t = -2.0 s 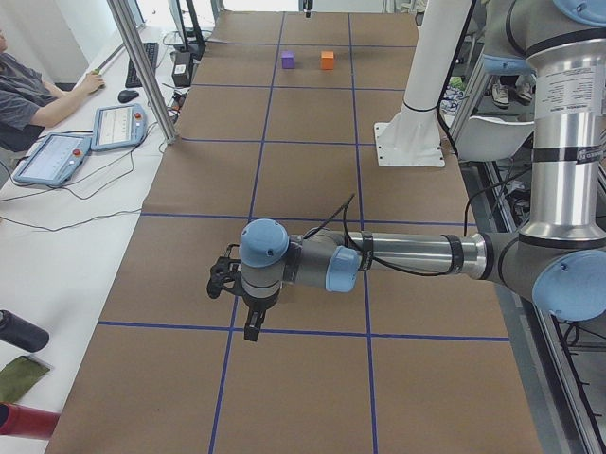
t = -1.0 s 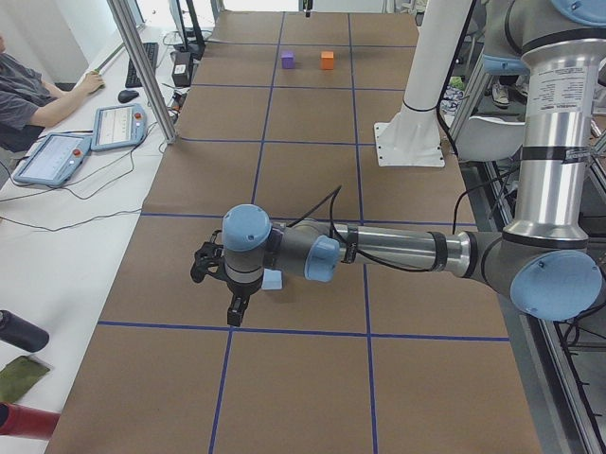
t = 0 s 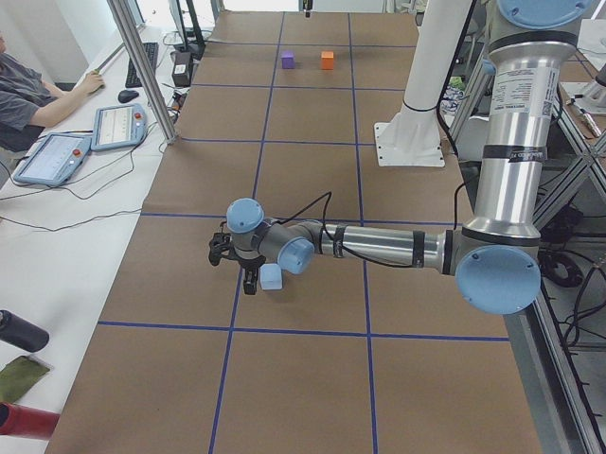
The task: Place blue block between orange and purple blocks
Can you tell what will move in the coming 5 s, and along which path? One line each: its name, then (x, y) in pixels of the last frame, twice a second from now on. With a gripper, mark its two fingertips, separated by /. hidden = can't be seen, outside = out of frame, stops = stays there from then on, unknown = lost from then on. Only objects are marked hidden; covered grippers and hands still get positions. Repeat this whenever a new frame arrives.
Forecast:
light blue block: (271, 276) (271, 274) (270, 272) (270, 270) (268, 225) (275, 170) (293, 142) (297, 136) stops
left gripper: (249, 294)/(251, 285) (255, 289)/(257, 278) (262, 284)/(264, 271) (268, 279)/(270, 265) (266, 231)/(268, 219) (274, 175)/(275, 165) (292, 146)/(293, 137) (292, 138)/(292, 130) (285, 136)/(284, 128) (274, 156)/(271, 149) (253, 227)/(244, 219)
right gripper: (308, 18)/(308, 14) (308, 18)/(308, 14) (308, 18)/(308, 14) (308, 18)/(308, 14) (308, 18)/(308, 14) (308, 18)/(308, 14) (308, 18)/(308, 14) (305, 19)/(305, 16) (301, 21)/(302, 18) (299, 34)/(300, 30) (300, 70)/(301, 65)

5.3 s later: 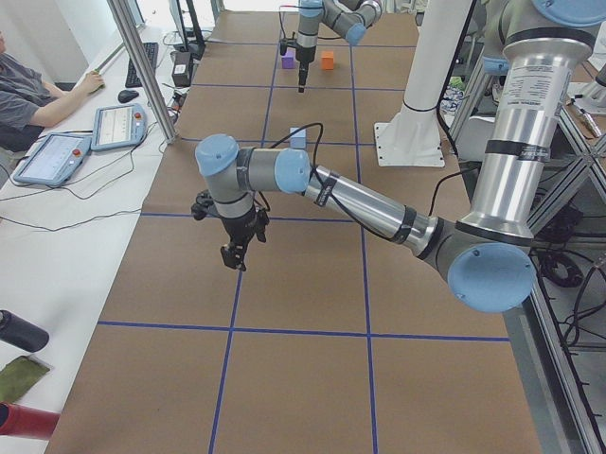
light blue block: (297, 138) (297, 138) (297, 138) (297, 138) (294, 116) (291, 93) (290, 75) (296, 65) (302, 55) (305, 58) (307, 61)
left gripper: (240, 270)/(227, 262) (246, 333)/(252, 326) (248, 340)/(257, 333) (250, 341)/(260, 335) (255, 344)/(262, 336) (259, 346)/(263, 337) stops
right gripper: (301, 93)/(301, 87) (299, 127)/(299, 120) (300, 136)/(300, 128) (301, 143)/(301, 134) (297, 120)/(298, 112) (293, 98)/(294, 90) (292, 79)/(293, 72) (298, 69)/(299, 62) (304, 59)/(305, 53) (307, 62)/(307, 55) (309, 67)/(309, 59)

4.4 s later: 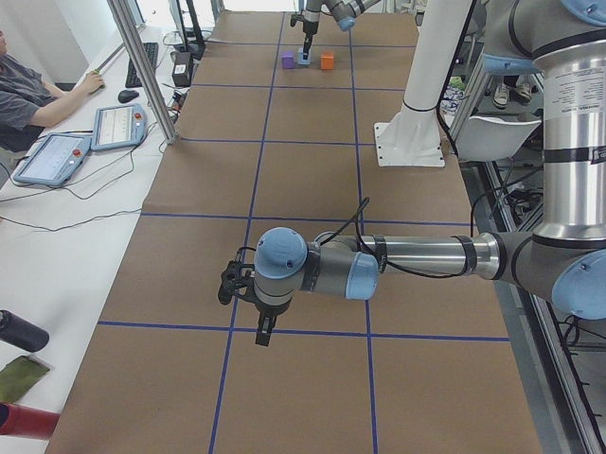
left gripper: (261, 345)/(264, 336) (261, 345)/(264, 336) (262, 346)/(264, 336) (262, 346)/(264, 337) (262, 347)/(265, 337) (263, 349)/(265, 339) (263, 352)/(266, 342) (264, 356)/(266, 346) (266, 359)/(268, 349) (270, 361)/(272, 352) (270, 362)/(272, 352)
right gripper: (306, 61)/(307, 54) (309, 65)/(309, 58) (309, 61)/(309, 54) (307, 50)/(308, 45) (307, 29)/(307, 25) (309, 13)/(309, 10) (311, 11)/(311, 8) stops

